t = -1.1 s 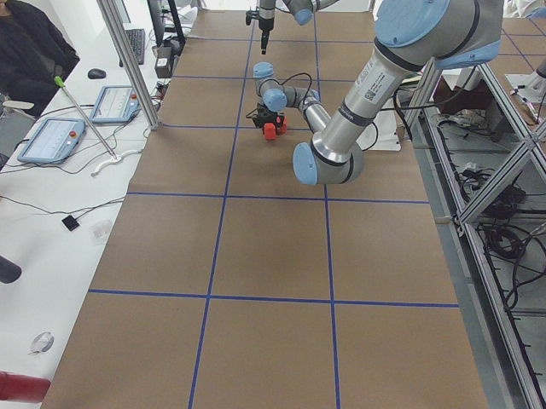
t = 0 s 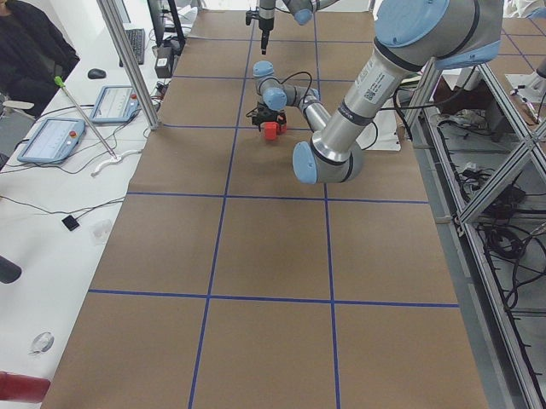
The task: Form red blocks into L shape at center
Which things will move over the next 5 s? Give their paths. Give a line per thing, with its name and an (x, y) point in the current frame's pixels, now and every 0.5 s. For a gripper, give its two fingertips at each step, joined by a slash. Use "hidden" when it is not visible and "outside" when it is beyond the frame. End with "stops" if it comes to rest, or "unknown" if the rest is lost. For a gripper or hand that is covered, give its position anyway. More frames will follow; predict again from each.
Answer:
robot's left gripper: (279, 130)/(261, 131) (279, 127)/(261, 128) (288, 129)/(268, 127) (280, 153)/(261, 144) (254, 193)/(240, 176) (234, 241)/(230, 215) (228, 279)/(231, 248) (243, 281)/(245, 250) (247, 273)/(249, 242) stops
robot's right gripper: (264, 55)/(266, 46) (264, 55)/(266, 46) (263, 53)/(265, 44) (259, 41)/(262, 33) (256, 21)/(258, 15) (256, 9)/(257, 2) (255, 6)/outside (254, 7)/outside (255, 7)/(254, 0) stops

